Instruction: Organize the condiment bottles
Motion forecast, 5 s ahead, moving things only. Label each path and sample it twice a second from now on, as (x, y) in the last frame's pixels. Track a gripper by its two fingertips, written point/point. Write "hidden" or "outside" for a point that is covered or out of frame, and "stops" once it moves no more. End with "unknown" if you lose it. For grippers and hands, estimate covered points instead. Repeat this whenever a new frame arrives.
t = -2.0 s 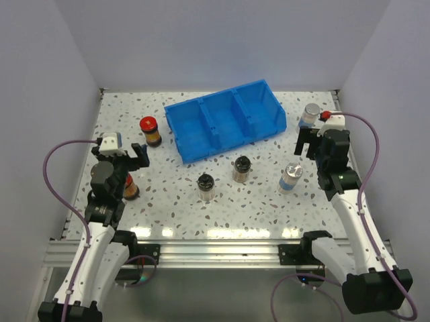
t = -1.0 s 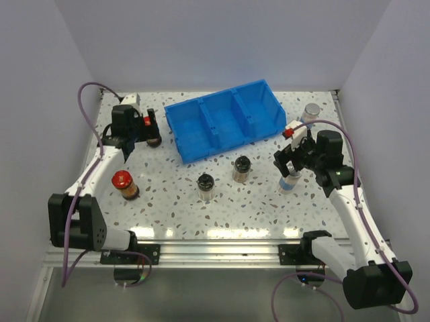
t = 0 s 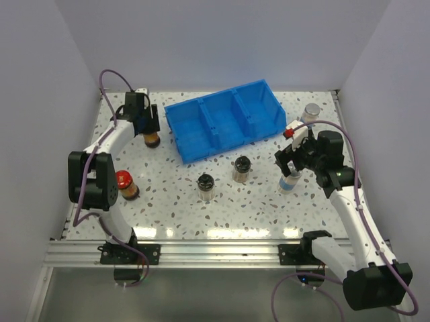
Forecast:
red-lidded sauce jar: (150, 131) (152, 111) (184, 104) (187, 117) stops
red-lidded sauce jar: (126, 185) (126, 185) (126, 185) (126, 185) (126, 185) (126, 185) (126, 185) (125, 185) (124, 184) (137, 175) (172, 148)
robot's left gripper: (141, 129)/(156, 128) (138, 107)/(156, 106) (175, 100)/(191, 102) (179, 113)/(194, 115) (179, 115)/(194, 117) (162, 96)/(186, 98) (118, 162)/(140, 146) (112, 197)/(132, 178) (115, 192)/(134, 176) (115, 183)/(131, 172) (153, 141)/(170, 141)

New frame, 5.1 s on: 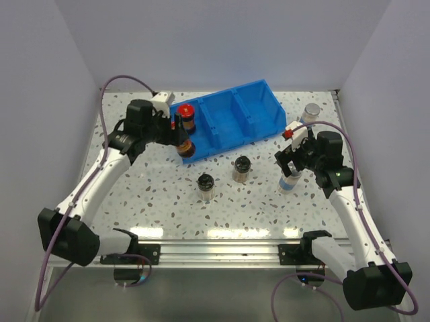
red-lidded sauce jar: (182, 141) (197, 133) (195, 134) (194, 137) stops
black-capped brown spice shaker: (242, 169) (242, 169) (242, 169) (242, 169) (242, 169) (242, 169) (242, 169) (240, 161) (234, 138) (228, 121) (225, 110)
robot's left gripper: (172, 132)/(187, 136) (189, 125)/(204, 130) (188, 127)/(203, 132) (187, 132)/(201, 137) (176, 111)/(199, 120) (146, 140)/(172, 147) (137, 145)/(163, 150) stops
robot's right gripper: (277, 161)/(296, 145) (277, 161)/(297, 145) (277, 161)/(297, 145) (277, 161)/(297, 145) (270, 174)/(283, 153) (253, 185)/(255, 161) (240, 176)/(244, 155) (238, 166)/(241, 153) (227, 118)/(236, 106) (221, 109)/(234, 103) (216, 111)/(232, 103)

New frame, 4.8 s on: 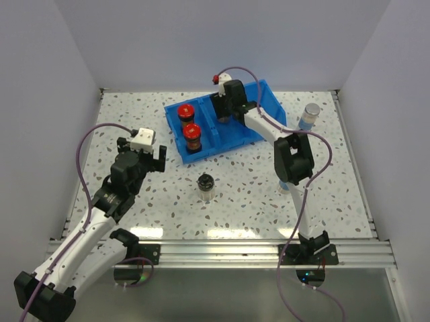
black-capped white spice shaker: (206, 187) (206, 187) (206, 187) (206, 187) (207, 187) (226, 162) (234, 136) (230, 125) (229, 128) stops
robot's left gripper: (135, 145)/(162, 151) (141, 145)/(167, 152) (168, 155)/(189, 159) (190, 182)/(210, 185) (196, 178)/(214, 182) (209, 162)/(224, 167) (231, 117)/(245, 122) (225, 117)/(238, 121) (222, 122)/(239, 128) (209, 100)/(232, 111) (147, 140)/(174, 148)
robot's right gripper: (218, 110)/(231, 105) (214, 107)/(232, 96) (244, 148)/(256, 126) (268, 161)/(285, 144) (268, 161)/(286, 145) (268, 161)/(286, 145) (269, 162)/(287, 144) (270, 162)/(287, 144) (270, 162)/(287, 144) (273, 164)/(290, 146) (283, 174)/(300, 158)

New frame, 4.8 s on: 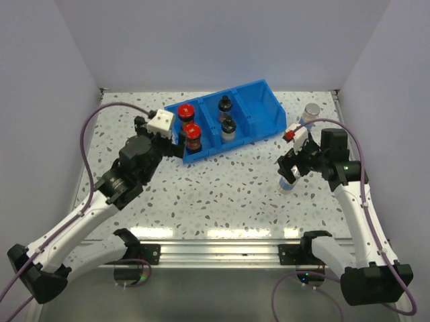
silver-lidded bottle with blue label: (290, 178) (290, 178) (289, 161) (282, 129) (262, 94) (256, 93) (258, 98) stops
robot's left gripper: (157, 124)/(185, 133) (140, 147)/(168, 154) (137, 148)/(165, 153) (134, 148)/(162, 153) stops
robot's right gripper: (279, 171)/(295, 153) (286, 179)/(304, 164) (286, 177)/(297, 169) (283, 127)/(296, 118) (258, 94)/(269, 86) (253, 100)/(263, 92) (253, 100)/(265, 91) (252, 100)/(267, 87) (279, 93)/(301, 81) (299, 128)/(321, 126) (302, 119)/(323, 121)

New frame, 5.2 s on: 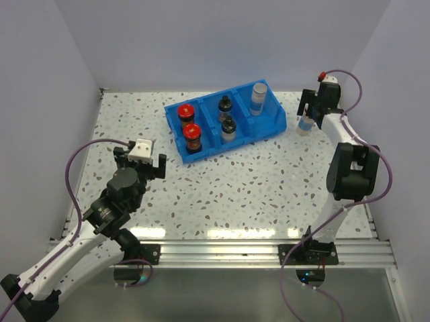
silver-lidded bottle with blue label: (308, 119) (307, 121) (302, 116) (272, 111) (265, 115) stops
robot's right gripper: (302, 110)/(323, 114) (304, 109)/(318, 111) (299, 107)/(314, 108) (266, 100)/(281, 97) (258, 108)/(271, 104) (255, 107)/(275, 101) (269, 100)/(293, 90) (296, 139)/(324, 134) (315, 149)/(344, 152) (322, 151)/(351, 157) (323, 151)/(352, 158)

